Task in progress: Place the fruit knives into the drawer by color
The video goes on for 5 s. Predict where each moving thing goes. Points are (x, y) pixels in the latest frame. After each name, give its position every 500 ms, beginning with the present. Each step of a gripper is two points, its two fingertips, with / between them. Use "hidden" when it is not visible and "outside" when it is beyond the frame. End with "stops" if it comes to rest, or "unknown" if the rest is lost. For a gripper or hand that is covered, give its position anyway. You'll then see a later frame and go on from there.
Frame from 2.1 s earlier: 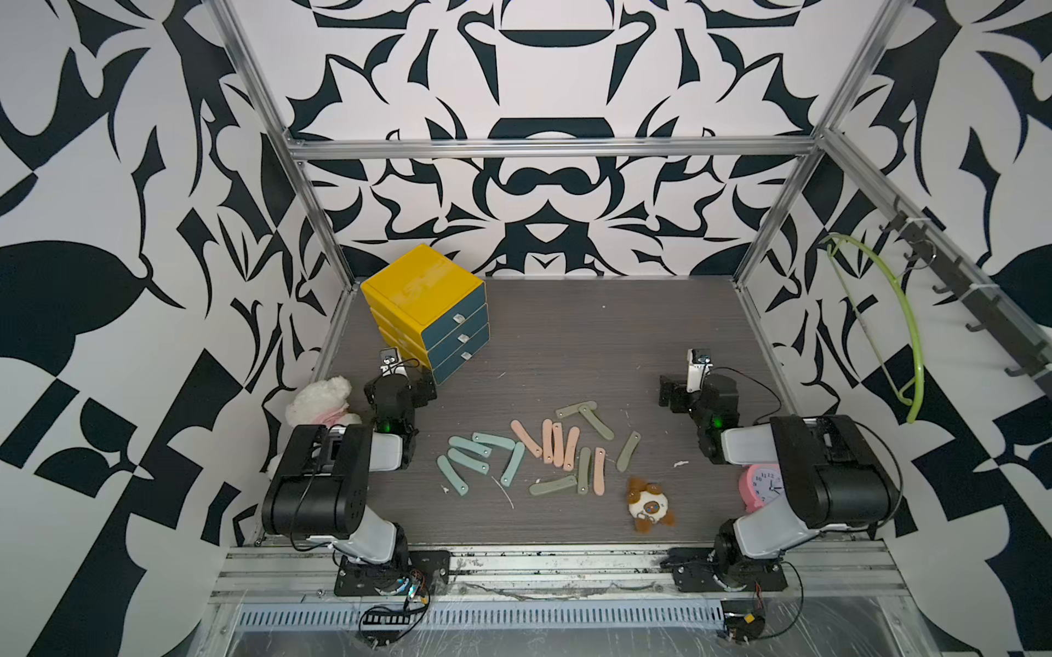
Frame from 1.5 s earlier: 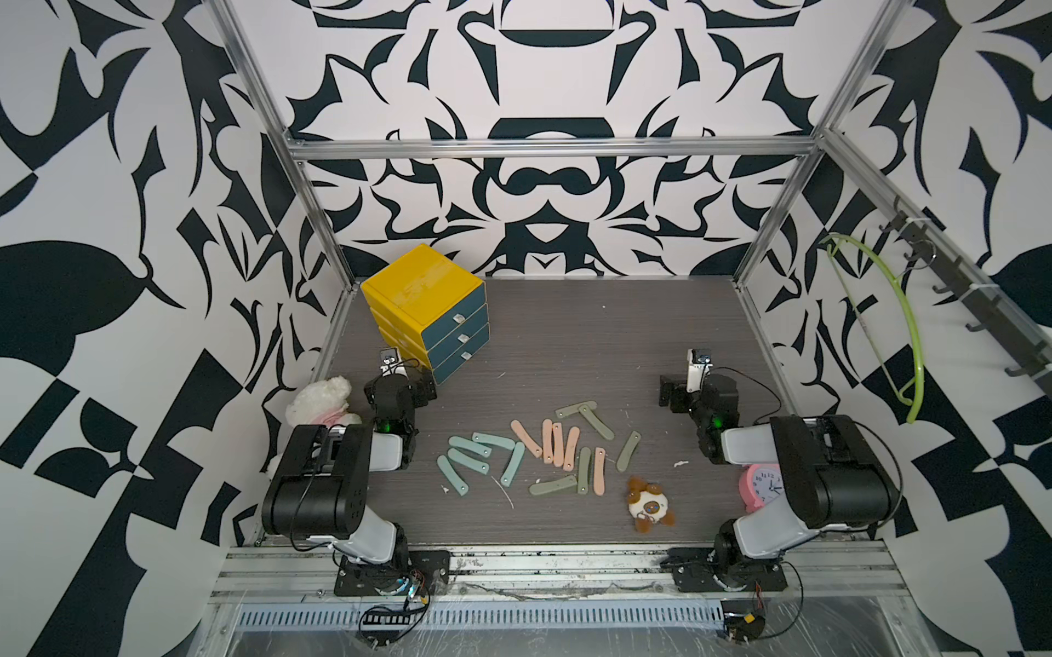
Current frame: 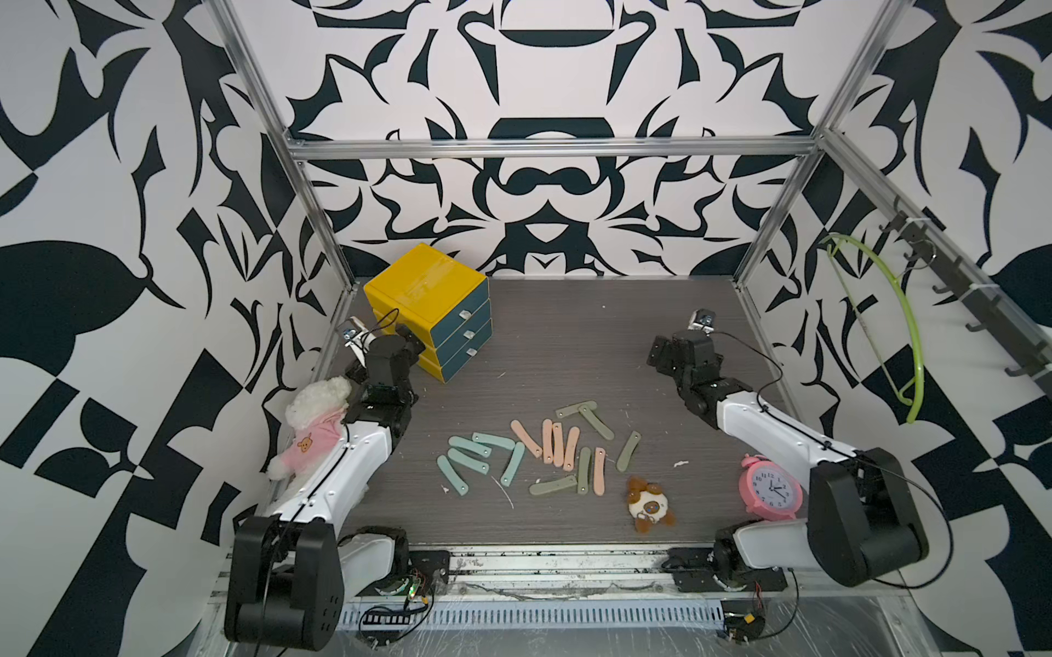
blue drawer: (439, 302) (439, 302) (439, 302) (439, 302) (439, 302) (443, 303) (455, 310) (470, 321) stops
left gripper: (421, 347)/(409, 332) (420, 329)/(407, 313) (419, 311)/(405, 295) (421, 310)/(406, 295) (422, 312)/(408, 297) (422, 312)/(408, 297) (425, 310)/(410, 295) (430, 307)/(414, 292) (434, 302)/(416, 289) (456, 349)/(446, 335) (471, 388)/(468, 372)
right gripper: (651, 361)/(656, 342) (578, 351)/(583, 334) (505, 340)/(510, 326) (476, 326)/(481, 314) (466, 318)/(470, 310) (469, 319)/(472, 312) (480, 329)/(483, 323) (494, 344)/(497, 337) (521, 369)/(526, 358) (570, 409)/(579, 399) (593, 423)/(604, 418)

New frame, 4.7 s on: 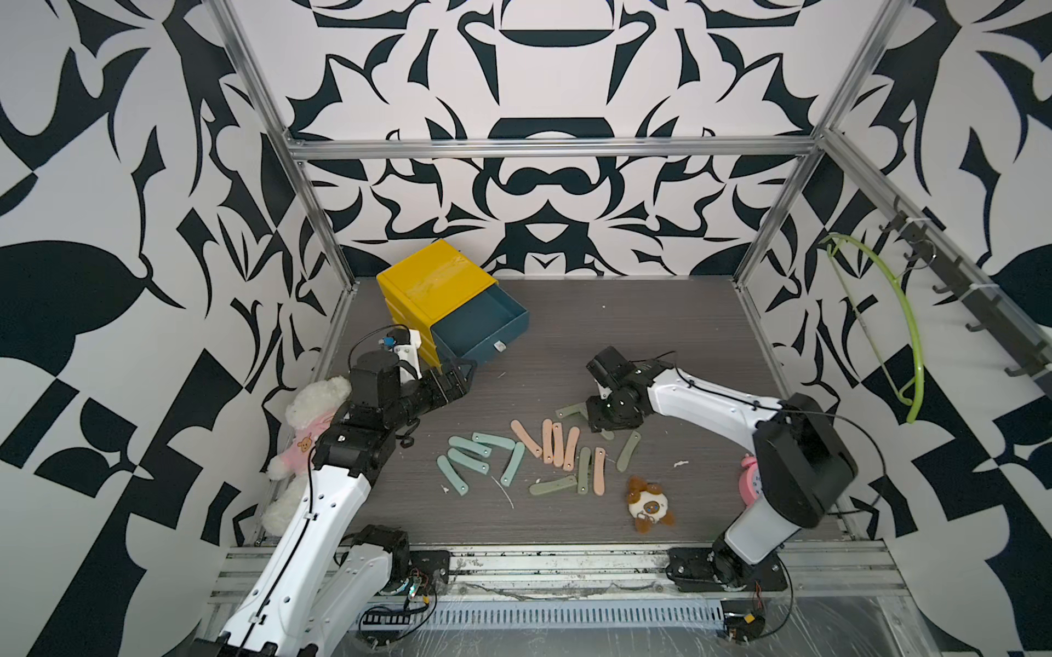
olive green fruit knife: (597, 424) (599, 422) (588, 406) (530, 338) (489, 307) (488, 316) stops
left gripper: (470, 383)/(467, 366) (471, 392)/(470, 375) (472, 402)/(471, 386) (473, 414)/(470, 397) (474, 414)/(470, 398) (475, 415)/(471, 399) (480, 414)/(478, 397) (510, 427)/(510, 409) (544, 466)/(548, 447) (554, 497)/(565, 479) (557, 504)/(565, 485)
right gripper: (593, 427)/(605, 420) (593, 421)/(603, 416) (582, 401)/(590, 397) (524, 331)/(532, 328) (485, 297)/(494, 292) (486, 296)/(495, 285) (506, 307)/(512, 291) (561, 363)/(560, 344) (598, 424)/(597, 405) (611, 438)/(611, 418) (618, 436)/(618, 417)

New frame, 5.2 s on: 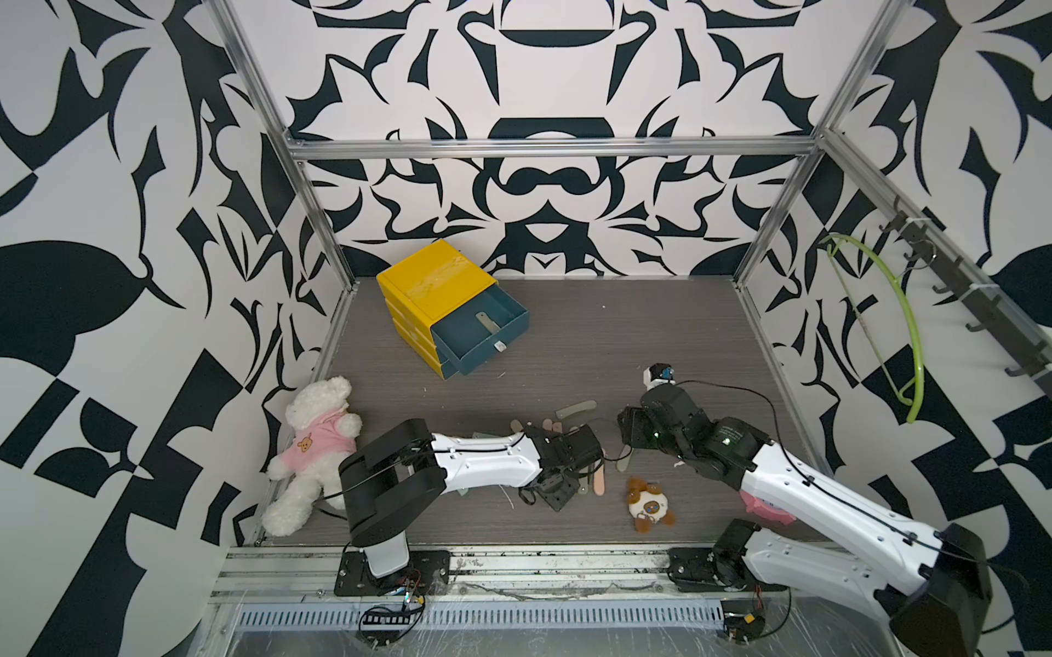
olive green fruit knife: hidden hidden (549, 480) hidden hidden (475, 328) (475, 330) hidden (475, 330) stops
left gripper: (557, 504)/(562, 485) (559, 501)/(562, 491) (554, 491)/(557, 481) (522, 384)/(525, 375) (491, 332)/(497, 325) (482, 332)/(491, 324) (501, 314)/(502, 289) (515, 389)/(521, 361) (509, 436)/(516, 408) stops
right gripper: (621, 435)/(621, 416) (626, 434)/(626, 414) (628, 432)/(628, 412) (625, 430)/(625, 410) (624, 429)/(624, 409) (623, 429)/(623, 409) (617, 429)/(619, 409) (624, 434)/(634, 423) (621, 442)/(637, 447) (617, 440)/(628, 441) (610, 429)/(620, 431)

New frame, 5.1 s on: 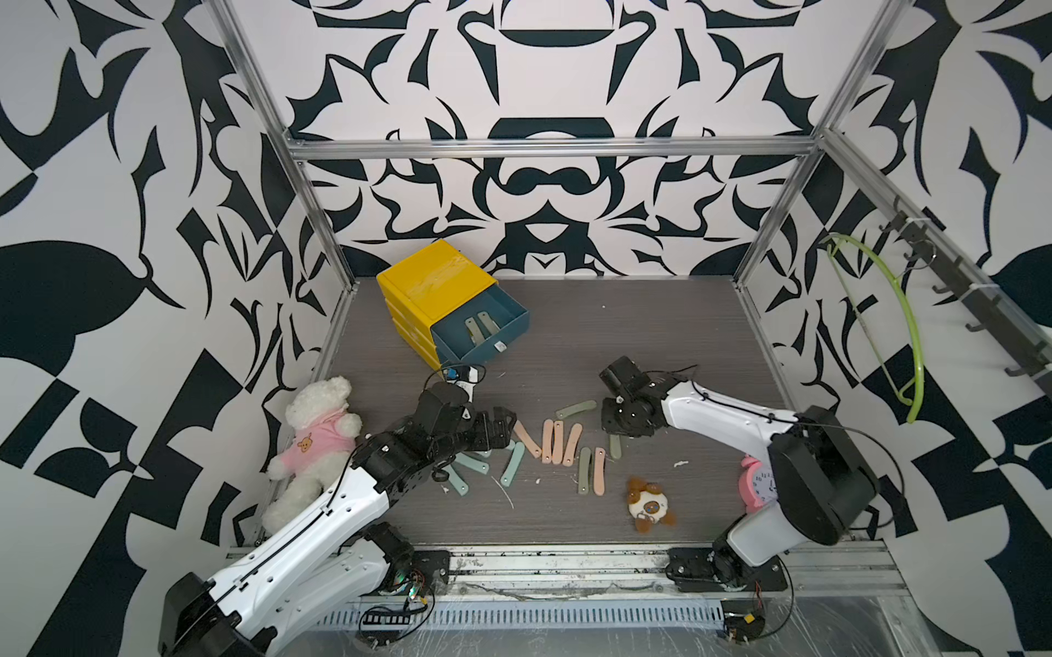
olive green fruit knife: (615, 439) (576, 372) (512, 314) (495, 312) stops
left gripper: (506, 443)/(513, 416) (503, 449)/(509, 421) (501, 452)/(506, 424) (500, 453)/(505, 425) (500, 451)/(505, 422) (518, 446)/(524, 417) (556, 439)/(564, 414) (585, 425)/(596, 405) (585, 424)/(597, 406) (582, 418)/(591, 406) (582, 413)/(589, 403)
right gripper: (608, 427)/(618, 429) (571, 363)/(580, 363) (509, 305)/(517, 303) (491, 299)/(500, 295) (491, 292)/(501, 283) (526, 311)/(530, 297) (591, 370)/(590, 354) (630, 422)/(632, 404) (642, 428)/(644, 409) (649, 427)/(649, 407) (651, 425)/(651, 406)

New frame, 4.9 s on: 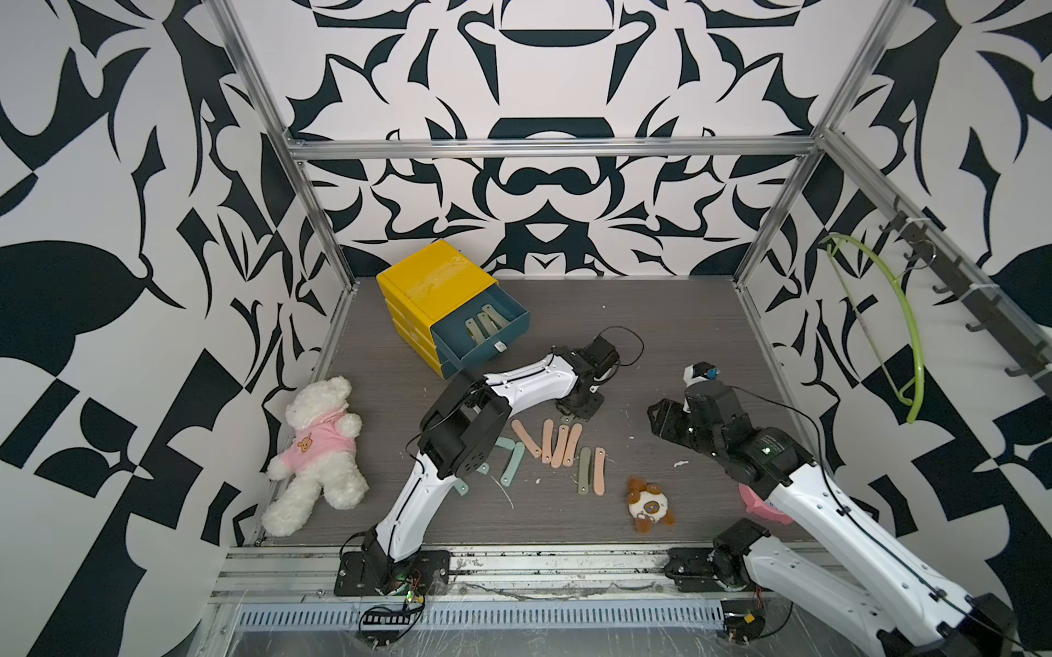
olive green fruit knife: (577, 411) (577, 397) hidden hidden (470, 333) stops
left gripper: (582, 416)/(588, 406) (584, 402)/(590, 393) (567, 363)/(574, 353) (496, 328)/(503, 320) (485, 332)/(491, 319) (497, 327)/(498, 302) (501, 371)/(506, 340) (499, 400)/(505, 369) (498, 405)/(505, 374) (498, 407)/(505, 376) (498, 415)/(503, 385)
right gripper: (651, 425)/(651, 406) (651, 425)/(651, 406) (649, 425)/(649, 406) (646, 424)/(646, 405) (638, 429)/(638, 410) (621, 439)/(623, 421) (586, 467)/(598, 462) (573, 477)/(590, 476) (576, 479)/(589, 476) (577, 475)/(587, 471) (573, 456)/(583, 454)

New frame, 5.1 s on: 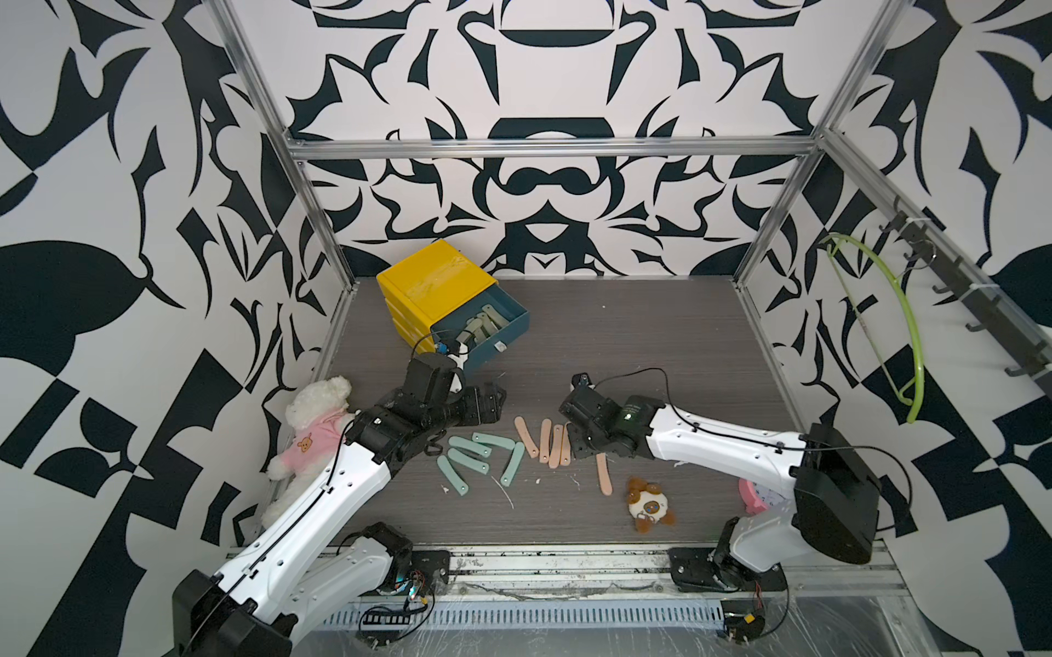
blue drawer: (477, 325) (477, 325) (477, 325) (477, 325) (477, 325) (473, 322) (457, 306) (445, 295) stops
olive green fruit knife: (487, 322) (487, 322) (487, 322) (487, 322) (487, 322) (483, 318) (467, 304) hidden hidden hidden hidden
olive green fruit knife: (475, 330) (475, 330) (475, 330) (475, 330) (475, 330) (471, 326) (457, 310) hidden hidden hidden hidden
olive green fruit knife: (495, 315) (495, 315) (495, 315) (495, 315) (495, 315) (491, 312) (475, 299) hidden hidden hidden hidden
olive green fruit knife: (465, 335) (465, 335) (465, 335) (465, 335) (465, 335) (462, 331) (447, 317) hidden hidden hidden hidden
olive green fruit knife: (577, 443) (530, 363) (497, 313) (493, 316) (491, 320) (488, 317) (472, 302) hidden hidden hidden hidden
left gripper: (498, 417)/(503, 388) (492, 427)/(496, 397) (486, 427)/(488, 397) (471, 382)/(468, 352) (449, 312)/(439, 285) (442, 314)/(432, 288) (443, 315)/(433, 289) (445, 317)/(435, 293) (449, 324)/(440, 300) stops
right gripper: (572, 450)/(582, 448) (525, 367)/(534, 365) (492, 312)/(501, 307) (500, 316)/(507, 307) (514, 335)/(516, 322) (496, 346)/(499, 336) (477, 325)/(480, 317) (468, 317)/(471, 308) (471, 328)/(475, 317) stops

